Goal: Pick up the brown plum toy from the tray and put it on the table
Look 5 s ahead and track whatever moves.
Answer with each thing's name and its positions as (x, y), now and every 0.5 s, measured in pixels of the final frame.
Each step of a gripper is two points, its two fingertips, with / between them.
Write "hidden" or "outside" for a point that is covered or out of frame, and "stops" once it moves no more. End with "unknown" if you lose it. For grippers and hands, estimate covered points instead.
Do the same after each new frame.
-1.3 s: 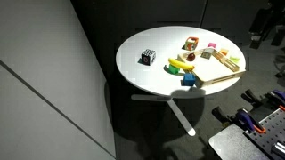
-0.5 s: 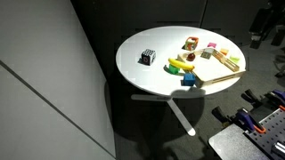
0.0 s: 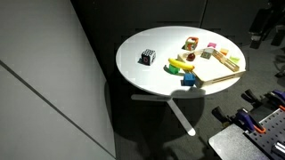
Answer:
gripper: (275, 47)/(254, 50) (275, 47)/(254, 50) (257, 46)/(238, 50) (233, 45)/(215, 48) (222, 41)/(207, 47) (218, 38)/(205, 44) (218, 39)/(205, 45) (218, 43)/(204, 48) (214, 45)/(200, 50) (207, 48)/(194, 52) (201, 51)/(189, 55)

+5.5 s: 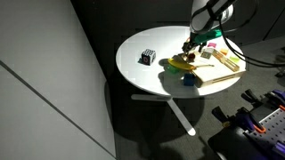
brown plum toy: (191, 57) (191, 57) (191, 57) (191, 57) (191, 56) (191, 51) (189, 48) (179, 53) (172, 58) stops
gripper: (199, 52)/(187, 56) (200, 52)/(188, 56) (198, 53)/(187, 56) (197, 54)/(186, 58) (195, 55)/(188, 58) (198, 51)/(190, 53) (194, 46)/(186, 49) (186, 49)/(178, 52) (188, 50)/(176, 54) (197, 52)/(184, 57) (207, 48)/(194, 53)

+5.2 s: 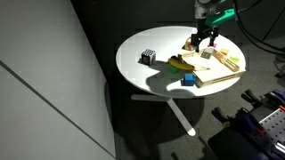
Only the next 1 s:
gripper: (212, 46)/(198, 52) (225, 41)/(211, 48) (236, 35)/(220, 41)

